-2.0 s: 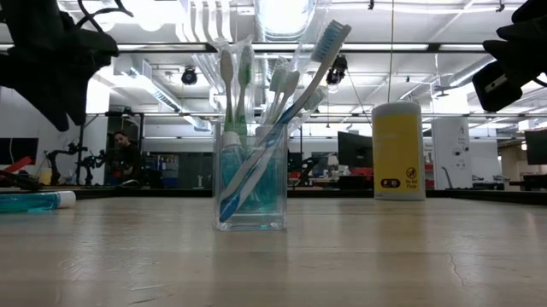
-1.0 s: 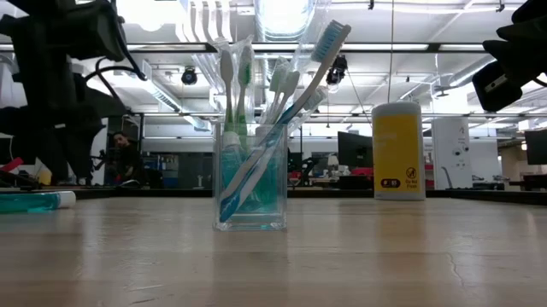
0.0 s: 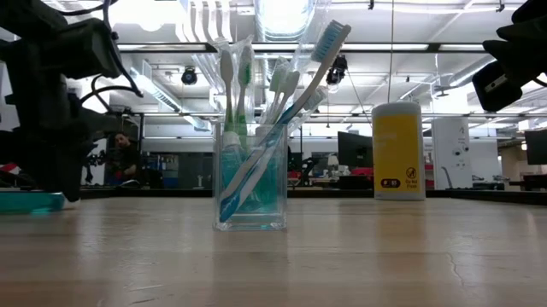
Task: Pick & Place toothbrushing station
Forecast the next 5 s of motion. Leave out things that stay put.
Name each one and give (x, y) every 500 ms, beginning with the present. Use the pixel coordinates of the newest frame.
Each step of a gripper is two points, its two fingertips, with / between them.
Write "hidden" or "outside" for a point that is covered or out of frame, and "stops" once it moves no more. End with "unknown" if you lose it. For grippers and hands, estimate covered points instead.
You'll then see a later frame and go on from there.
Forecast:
small blue mouthwash bottle: (38, 201) (83, 170) (129, 138) (156, 73) (168, 24) (192, 19) (231, 33) (256, 82) (257, 112) (254, 128) (253, 145)
robot's left gripper: (59, 183)/(71, 181) (71, 182)/(80, 179) (139, 135)/(145, 130) (187, 47)/(191, 40) outside outside outside (263, 32)/(270, 24) (265, 61)/(272, 55) (263, 87)/(269, 80) (262, 86)/(273, 73)

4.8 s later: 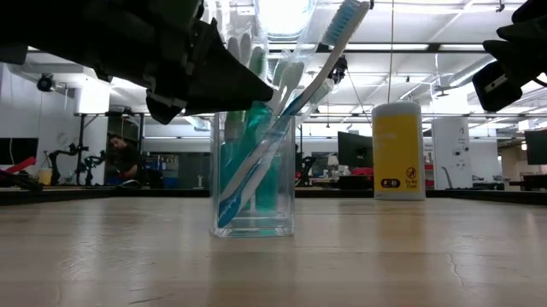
small blue mouthwash bottle: (253, 130) (252, 166) stops
robot's left gripper: (264, 85)/(271, 77) (263, 70)/(275, 52) outside (122, 28)/(140, 6) outside outside outside outside outside outside outside

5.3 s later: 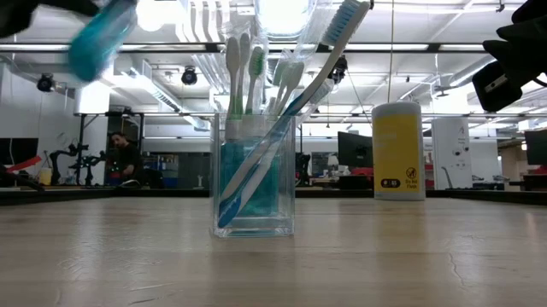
small blue mouthwash bottle: (104, 33) (202, 21) (228, 66) (232, 102) (230, 135) (227, 165) stops
robot's left gripper: (108, 17)/outside outside (229, 19)/(240, 8) (233, 51)/(245, 42) (234, 81)/(248, 73) (224, 111)/(238, 104) (221, 104)/(245, 89) (220, 59)/(243, 41) outside outside outside

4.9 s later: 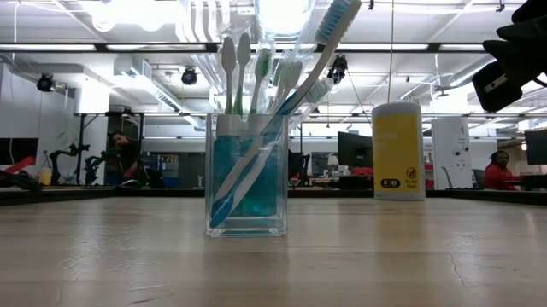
robot's left gripper: outside outside outside outside (127, 6)/outside (131, 41)/(115, 19) (132, 62)/(117, 43) stops

